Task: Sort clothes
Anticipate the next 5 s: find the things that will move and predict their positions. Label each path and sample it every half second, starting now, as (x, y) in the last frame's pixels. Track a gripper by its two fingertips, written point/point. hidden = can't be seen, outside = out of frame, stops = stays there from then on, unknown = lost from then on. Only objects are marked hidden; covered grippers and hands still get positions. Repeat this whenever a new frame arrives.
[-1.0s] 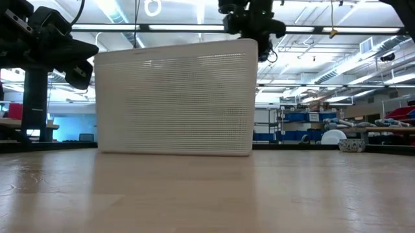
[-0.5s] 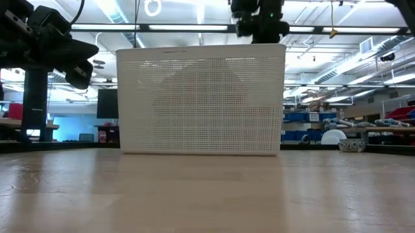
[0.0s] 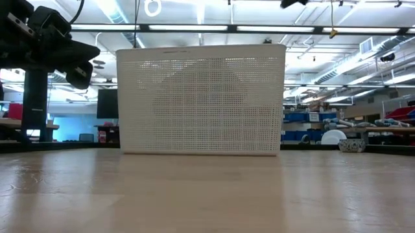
robot's left gripper: (97, 52)/(97, 52) (97, 52)/(97, 52) (97, 50)/(97, 50) (98, 44)/(98, 43) (98, 44)/(98, 44) (98, 38)/(98, 38) (99, 40)/(99, 40) (107, 52)/(107, 52) stops
robot's right gripper: (280, 9)/(280, 9) (306, 39)/(306, 39) (309, 95)/(309, 95) (312, 101)/(312, 101) (318, 69)/(317, 69) (332, 38)/(332, 39) (324, 65)/(324, 65) (324, 65)/(324, 66) (324, 65)/(324, 66) (316, 76)/(316, 77) (316, 73)/(316, 73)

